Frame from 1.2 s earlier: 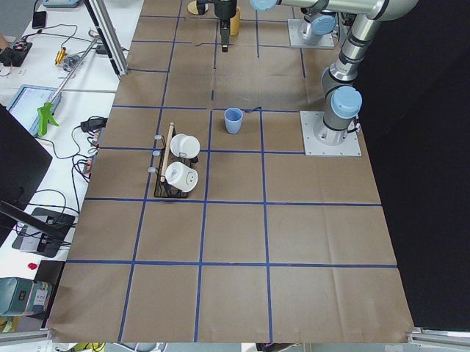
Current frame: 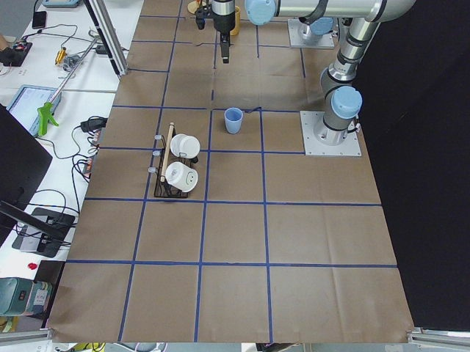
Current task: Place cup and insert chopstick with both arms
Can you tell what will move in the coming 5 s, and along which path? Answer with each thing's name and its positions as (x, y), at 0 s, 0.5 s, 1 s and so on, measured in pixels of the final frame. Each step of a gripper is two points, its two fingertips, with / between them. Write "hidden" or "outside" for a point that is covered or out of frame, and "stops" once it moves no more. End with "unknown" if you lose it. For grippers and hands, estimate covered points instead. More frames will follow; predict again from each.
light blue cup: (234, 121) (234, 121) (234, 121) (234, 121) (232, 118) (221, 99) (210, 80) (212, 69) (217, 64) stops
right gripper: (225, 63)/(225, 60) (228, 87)/(228, 84) (230, 97)/(230, 94) (232, 107)/(232, 104) (233, 113)/(233, 109) (222, 93)/(222, 90) (211, 72)/(211, 70) (212, 61)/(212, 59) (216, 55)/(216, 53) (215, 54)/(215, 51) (214, 52)/(214, 49)

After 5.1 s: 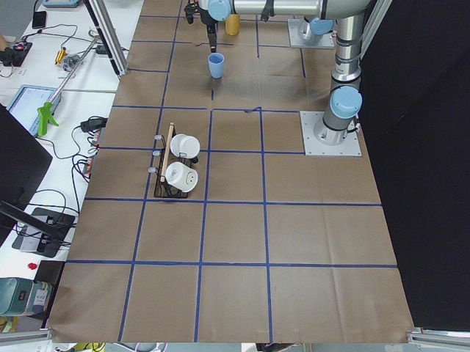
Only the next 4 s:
pink chopstick: hidden hidden (203, 40) (205, 45) (207, 51) stops
right gripper: (214, 52)/(214, 49) (219, 54)/(219, 51) (224, 56)/(224, 53) stops
left gripper: outside outside (190, 23)/(190, 21) (191, 29)/(191, 27) (192, 36)/(192, 33) (192, 40)/(192, 36) outside outside outside

